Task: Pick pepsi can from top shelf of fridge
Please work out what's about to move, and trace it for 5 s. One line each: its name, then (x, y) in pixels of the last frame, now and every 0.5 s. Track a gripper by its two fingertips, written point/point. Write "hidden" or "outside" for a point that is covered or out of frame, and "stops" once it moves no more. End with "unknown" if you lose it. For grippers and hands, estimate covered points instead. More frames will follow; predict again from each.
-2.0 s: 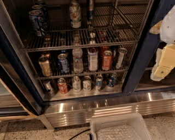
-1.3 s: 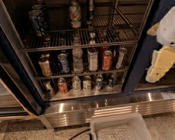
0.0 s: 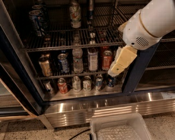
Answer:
robot gripper: (110, 74)/(119, 29) (96, 65)/(110, 27) (81, 56)/(101, 26) (68, 49)/(92, 24) (58, 46)/(83, 22) (47, 42)/(74, 20) (35, 36)/(63, 16) (33, 37)/(63, 16) (31, 37)/(63, 15) (35, 42)/(64, 18) (37, 46)/(64, 21)

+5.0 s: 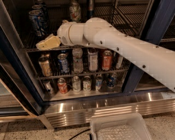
robot gripper: (37, 46)/(64, 21) (31, 43)/(59, 18) (28, 39)/(57, 14) (22, 34)/(51, 10) (24, 34)/(51, 11) (24, 32)/(47, 14) (25, 30)/(44, 16) (26, 29)/(44, 16) (27, 28)/(43, 17) (29, 27)/(42, 17) (29, 27)/(42, 17)

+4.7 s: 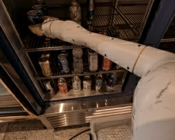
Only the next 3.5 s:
blue pepsi can: (37, 23) (36, 23) (37, 22) (38, 19) (36, 15) (37, 15) (41, 17) (49, 23)
robot gripper: (29, 27)/(42, 17) (29, 27)/(42, 17) (30, 26)/(43, 16) (29, 23)/(44, 12) (26, 19)/(43, 8) (26, 18)/(43, 6) (30, 20)/(47, 9) (37, 26)/(56, 15)

